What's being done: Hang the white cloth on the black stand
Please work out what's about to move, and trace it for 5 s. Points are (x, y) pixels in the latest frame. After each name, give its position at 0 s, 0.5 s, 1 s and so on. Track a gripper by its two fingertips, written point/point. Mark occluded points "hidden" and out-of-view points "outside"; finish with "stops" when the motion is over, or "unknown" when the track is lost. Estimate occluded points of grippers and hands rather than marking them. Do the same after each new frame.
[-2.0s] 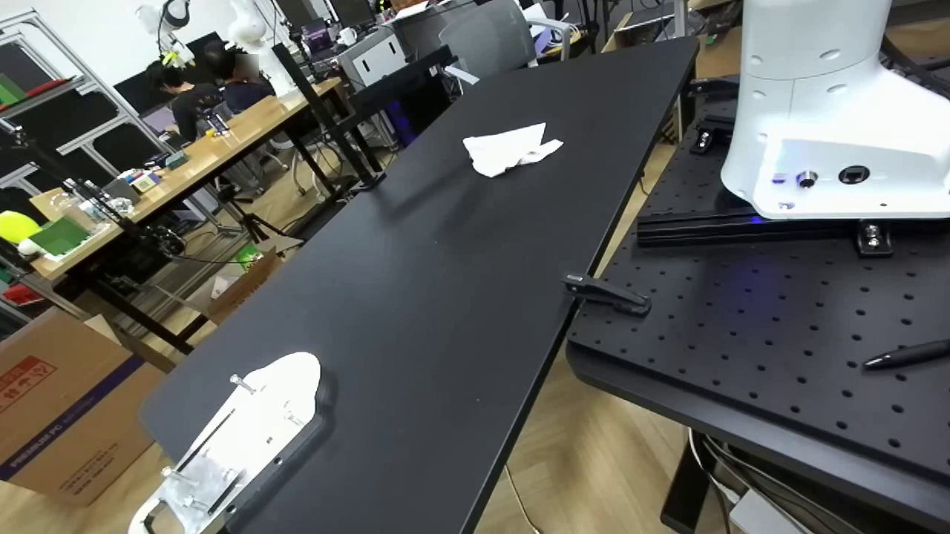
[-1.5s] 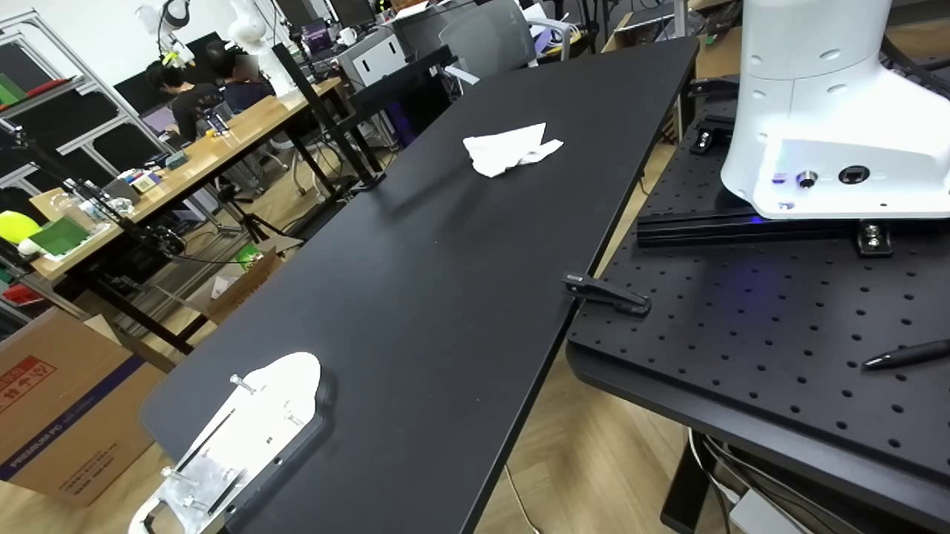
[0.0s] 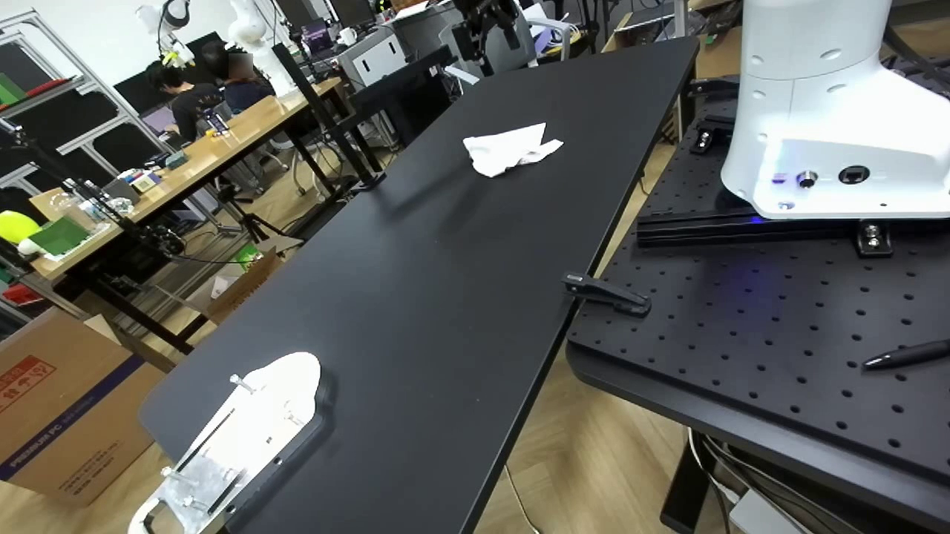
white cloth: (508, 148) (508, 148) (508, 148) (510, 148) (512, 148) (503, 105) (493, 62) (486, 32) (482, 31) (473, 30) (456, 32)
black robot gripper: (488, 74)/(515, 46) (501, 117)/(523, 88) (487, 153)/(509, 125) (493, 151)/(506, 136) (499, 150)/(503, 147) outside outside outside outside outside outside

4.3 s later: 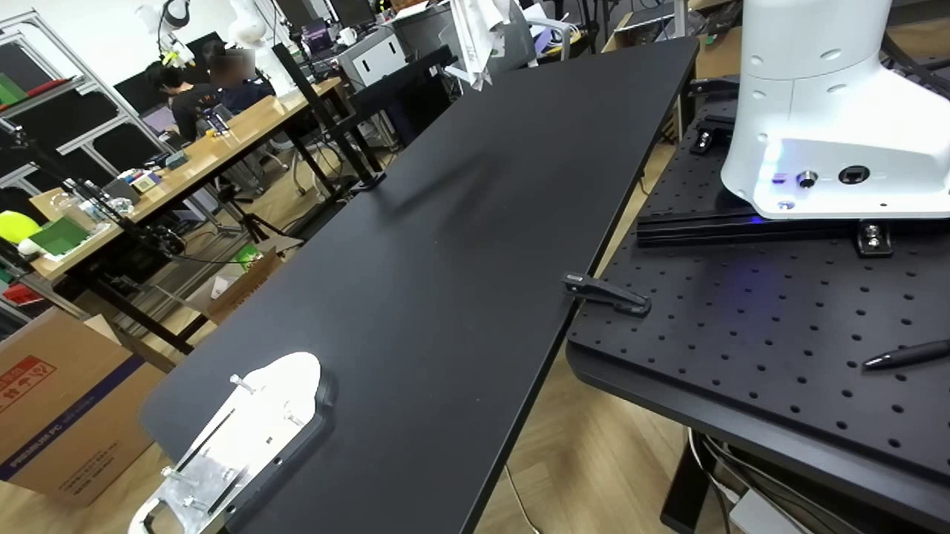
white cloth: (479, 30) (462, 32) (444, 33) (439, 43) (444, 59) (449, 74) (460, 102) (474, 133) (478, 144) stops
black robot gripper: outside outside (404, 22)/(408, 19) (406, 31)/(413, 26) (410, 45)/(421, 36) (413, 59)/(429, 47) (406, 55)/(422, 37) (395, 45)/(410, 23) (389, 60)/(407, 39) (399, 89)/(419, 72) (427, 116)/(445, 99)

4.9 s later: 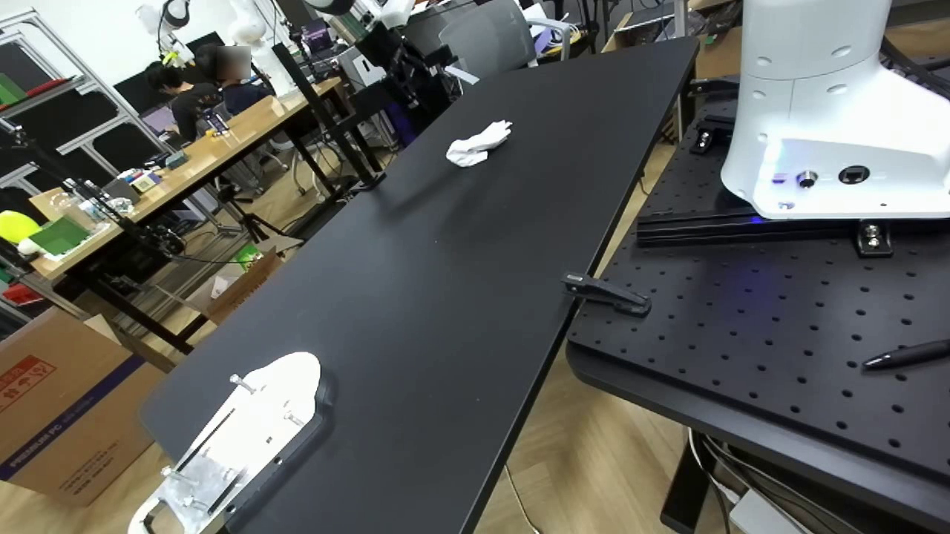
white cloth: (478, 144) (478, 144) (478, 144) (478, 144) (478, 144) (478, 144) (477, 144) (475, 145) (461, 153) (443, 143) (430, 95)
black robot gripper: (427, 113)/(445, 96) (424, 124)/(442, 108) (426, 134)/(443, 118) (457, 141)/(471, 122) (483, 147)/(494, 126) (480, 149)/(490, 129) (477, 150)/(485, 136) (475, 151)/(480, 146) (457, 159)/(461, 154) (437, 126)/(441, 122) (419, 71)/(423, 67)

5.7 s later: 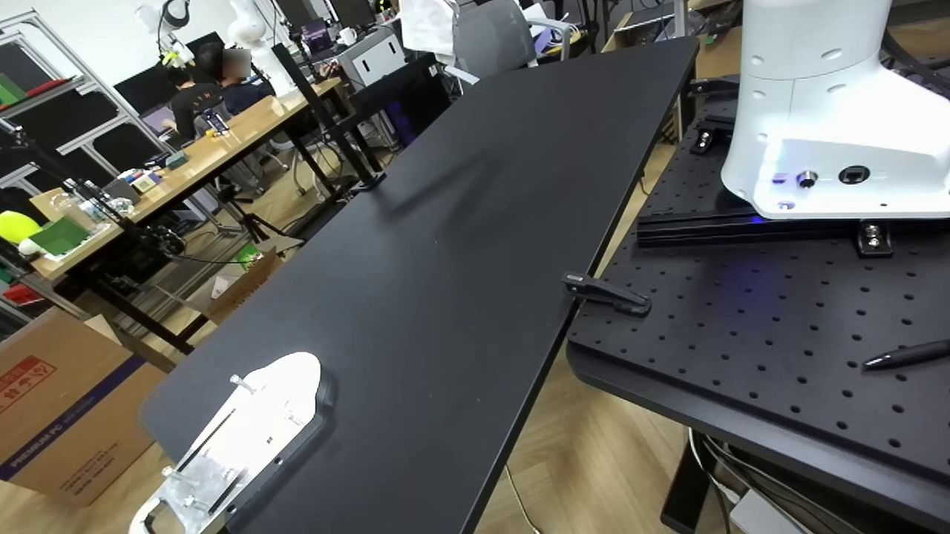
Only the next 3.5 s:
white cloth: (426, 22) (424, 33) (422, 43) (424, 51) (428, 56) (430, 61) (427, 67) (430, 78)
black robot gripper: outside outside (411, 7)/(416, 4) (414, 23)/(421, 20) (415, 35)/(425, 30) (415, 46)/(429, 40) (407, 50)/(423, 43) (394, 33)/(410, 22)

